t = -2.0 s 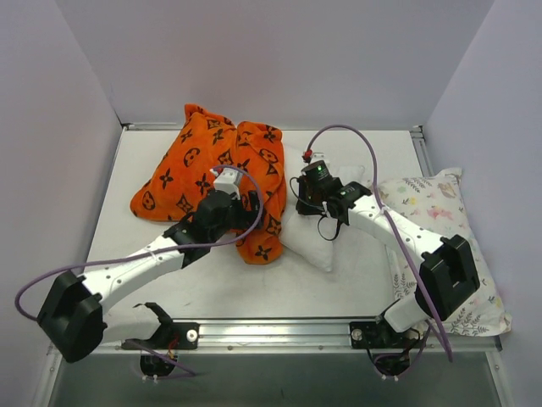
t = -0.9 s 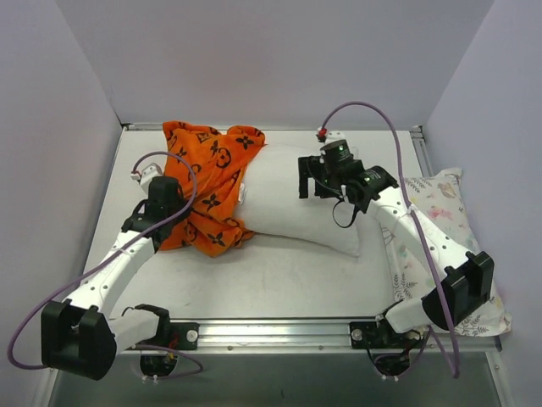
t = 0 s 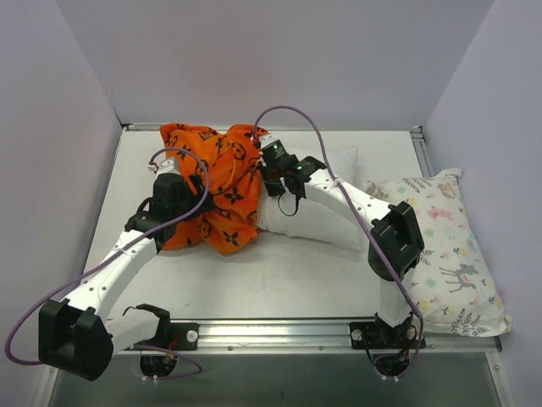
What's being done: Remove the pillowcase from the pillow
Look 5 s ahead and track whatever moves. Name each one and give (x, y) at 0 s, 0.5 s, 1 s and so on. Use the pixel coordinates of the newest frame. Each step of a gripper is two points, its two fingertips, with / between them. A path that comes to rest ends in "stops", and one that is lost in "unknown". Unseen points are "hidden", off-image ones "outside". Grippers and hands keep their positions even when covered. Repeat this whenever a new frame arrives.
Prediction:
orange patterned pillowcase: (213, 185) (220, 182) (224, 184) (216, 181) (211, 170) (195, 184) (198, 180) (214, 166) (220, 161) (217, 169) (207, 170)
white pillow: (286, 192) (298, 188) (296, 193) (296, 198) (294, 207) (288, 218) (290, 225) (290, 205) (294, 197) (292, 198) (290, 190)
robot's left gripper: (192, 208)/(213, 198) (163, 228)/(187, 209) (197, 195)/(224, 185) (235, 226)/(264, 226) (218, 220)/(218, 220) (173, 209)/(173, 209) (214, 155)/(214, 155) (246, 152)/(246, 152) (261, 146)/(261, 146) (263, 160)/(264, 159) (248, 148)/(270, 146)
robot's right gripper: (270, 188)/(271, 188) (279, 174)/(280, 174) (280, 180)/(280, 180) (277, 183)/(278, 183) (276, 181)/(277, 181) (274, 176)/(275, 176) (281, 177)/(282, 177) (281, 165)/(295, 172) (289, 134)/(318, 135) (273, 193)/(299, 191) (279, 184)/(280, 184)

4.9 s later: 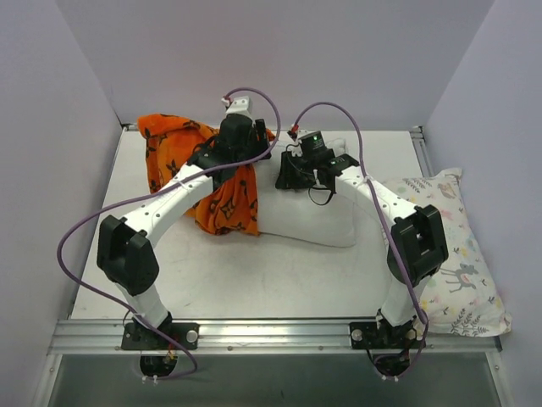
orange patterned pillowcase: (206, 171) (214, 163) (221, 154) (213, 170) (207, 186) (209, 189) (210, 190) (212, 190) (215, 190) (210, 187) (206, 182)
white pillow: (290, 190) (291, 188) (291, 190) (290, 200) (290, 208) (291, 213) (293, 215) (296, 214) (300, 210) (301, 223) (306, 243)
robot's left gripper: (249, 149)/(270, 147) (208, 175)/(240, 173) (217, 182)/(224, 181) (163, 184)/(163, 184) (176, 209)/(176, 209) (177, 210)/(177, 210) (181, 209)/(181, 209) (182, 208)/(182, 208) (189, 197)/(209, 189) (225, 219)/(251, 217) (194, 212)/(194, 212)
robot's right gripper: (278, 186)/(283, 185) (283, 174)/(284, 174) (286, 179)/(287, 179) (310, 166)/(311, 166) (283, 181)/(311, 176) (258, 216)/(284, 195) (266, 181)/(298, 163) (238, 242)/(255, 216) (250, 204)/(251, 204) (257, 195)/(258, 195) (267, 192)/(268, 192)

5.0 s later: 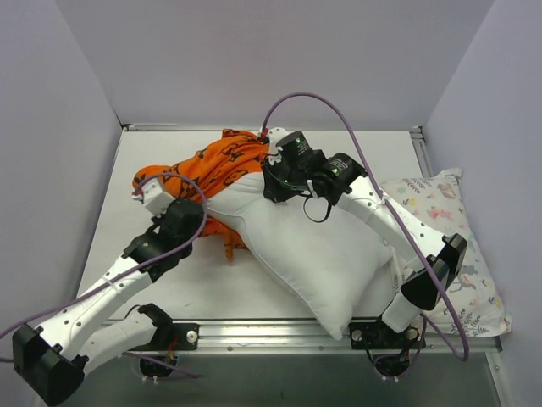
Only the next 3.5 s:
orange patterned pillowcase: (207, 181) (213, 192) (193, 212) (182, 205) (194, 201) (192, 202) (188, 202) (186, 202)
white pillow: (307, 244) (292, 259) (290, 258) (296, 209) (294, 184) (305, 215) (301, 217) (299, 218)
robot's left gripper: (189, 211)/(189, 211) (160, 199)/(160, 199) (140, 190)/(140, 190) (120, 182)/(120, 182) (135, 191)/(137, 188) (148, 192)/(166, 178) (189, 209)/(210, 208) (188, 220)/(211, 223)
robot's right gripper: (266, 193)/(267, 192) (265, 212)/(266, 211) (286, 219)/(287, 219) (299, 162)/(300, 161) (301, 138)/(303, 138) (276, 169)/(286, 169) (288, 179)/(316, 178) (319, 219)/(348, 219)

